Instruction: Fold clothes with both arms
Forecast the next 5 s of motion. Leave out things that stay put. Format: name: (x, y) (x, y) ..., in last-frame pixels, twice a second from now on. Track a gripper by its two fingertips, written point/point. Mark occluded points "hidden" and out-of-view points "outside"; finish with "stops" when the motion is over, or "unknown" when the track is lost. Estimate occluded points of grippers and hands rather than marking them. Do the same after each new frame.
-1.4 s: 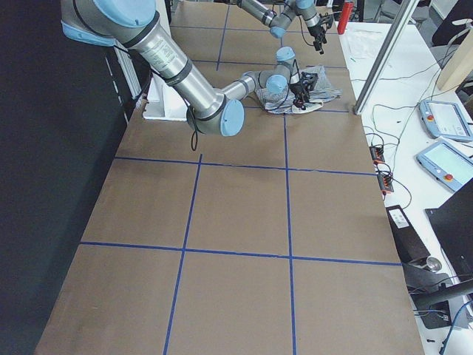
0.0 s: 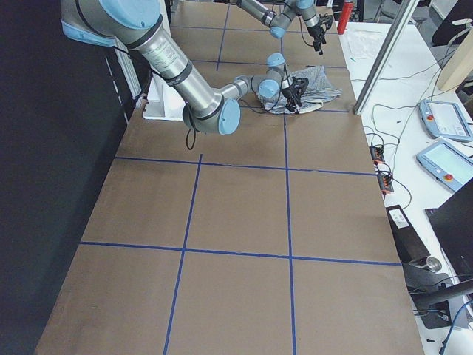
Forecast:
striped shirt with white collar: (299, 90) (298, 93) (297, 95) (295, 98) (286, 107) stops
robot's right gripper: (301, 107)/(298, 114) (299, 110)/(298, 113) (298, 110)/(297, 110) (285, 118)/(285, 118) (271, 127)/(271, 128) (268, 116)/(267, 124) (252, 106)/(253, 117) (242, 109)/(245, 116) (242, 111)/(245, 117) (242, 110)/(244, 114) (242, 112)/(242, 112)

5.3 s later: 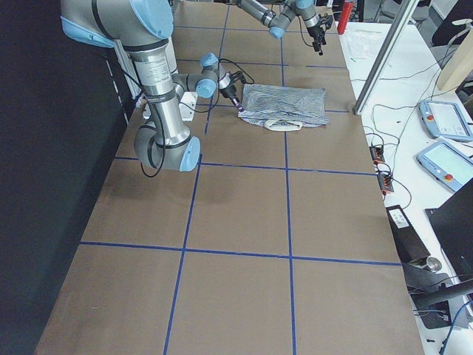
robot's left gripper: (324, 47)/(321, 57) (324, 48)/(321, 57) (324, 48)/(321, 57) (322, 50)/(319, 59) (302, 61)/(300, 67) (268, 69)/(269, 71) (247, 83)/(250, 84) (243, 87)/(245, 88) (242, 88)/(245, 89) stops
robot's right gripper: (243, 112)/(243, 112) (242, 122)/(242, 122) (237, 125)/(238, 128) (243, 107)/(245, 118) (249, 94)/(247, 110) (258, 93)/(252, 109) (262, 93)/(255, 109) stops

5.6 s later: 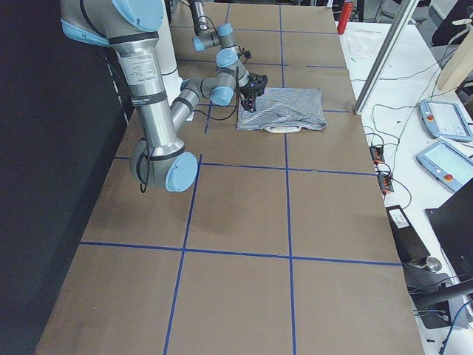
robot's right gripper: (263, 95)/(256, 110) (262, 95)/(255, 111) (262, 97)/(255, 112) (256, 104)/(248, 115) (253, 107)/(244, 116) (252, 113)/(243, 121) (249, 115)/(240, 123) (247, 116)/(239, 124) (247, 118)/(240, 124) (246, 118)/(242, 122) (244, 119)/(244, 120)

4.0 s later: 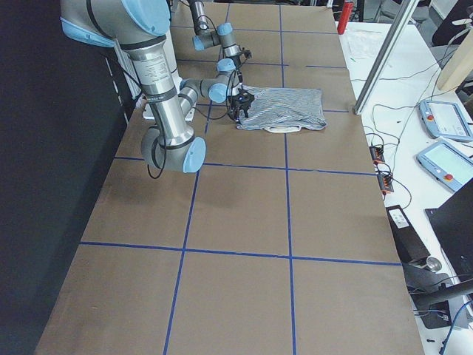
striped shirt with white collar: (282, 109) (282, 109) (282, 108) (277, 106) (268, 103) (266, 102) (272, 104) (274, 105) stops
robot's left gripper: (242, 91)/(242, 91) (242, 91)/(242, 91) (242, 91)/(242, 91) (236, 77)/(236, 77) (231, 62)/(231, 62) (251, 65)/(251, 65) (272, 68)/(272, 68) (284, 78)/(284, 78) (285, 81)/(285, 81) (286, 77)/(287, 81) (289, 67)/(288, 73)
robot's right gripper: (247, 118)/(240, 124) (246, 119)/(242, 122) (244, 119)/(244, 119) (242, 105)/(241, 105) (233, 94)/(232, 94) (249, 96)/(249, 96) (276, 98)/(276, 98) (288, 106)/(288, 106) (291, 110)/(290, 110) (293, 107)/(290, 110) (289, 94)/(283, 106)

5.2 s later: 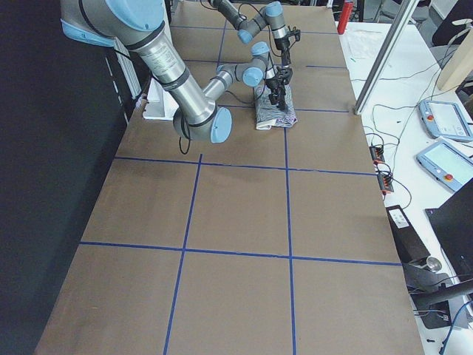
robot's left gripper: (289, 66)/(288, 73) (289, 66)/(288, 73) (289, 66)/(288, 73) (289, 67)/(288, 74) (283, 76)/(282, 84) (279, 83)/(279, 92) (283, 85)/(283, 94) (297, 79)/(298, 89) (309, 69)/(309, 78) (314, 62)/(312, 71) (312, 62)/(310, 69)
robot's right gripper: (285, 96)/(280, 108) (282, 104)/(280, 114) (294, 108)/(292, 118) (315, 105)/(312, 115) (321, 99)/(317, 111) (320, 101)/(316, 113) (319, 101)/(316, 113) (319, 102)/(316, 114) (315, 98)/(312, 110) (294, 92)/(291, 104) (276, 99)/(273, 112)

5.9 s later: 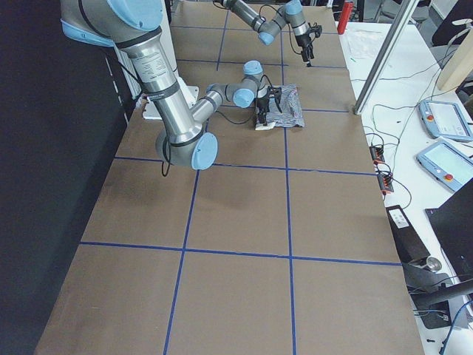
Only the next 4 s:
robot's left gripper: (312, 61)/(309, 69) (311, 61)/(308, 68) (304, 54)/(300, 62) (305, 26)/(298, 34) (290, 9)/(284, 15) (276, 4)/(273, 10) (269, 3)/(267, 8) stops
robot's right gripper: (268, 113)/(266, 125) (271, 110)/(269, 123) (288, 111)/(288, 125) (300, 154)/(307, 171) (275, 213)/(283, 235) (251, 231)/(254, 256) stops

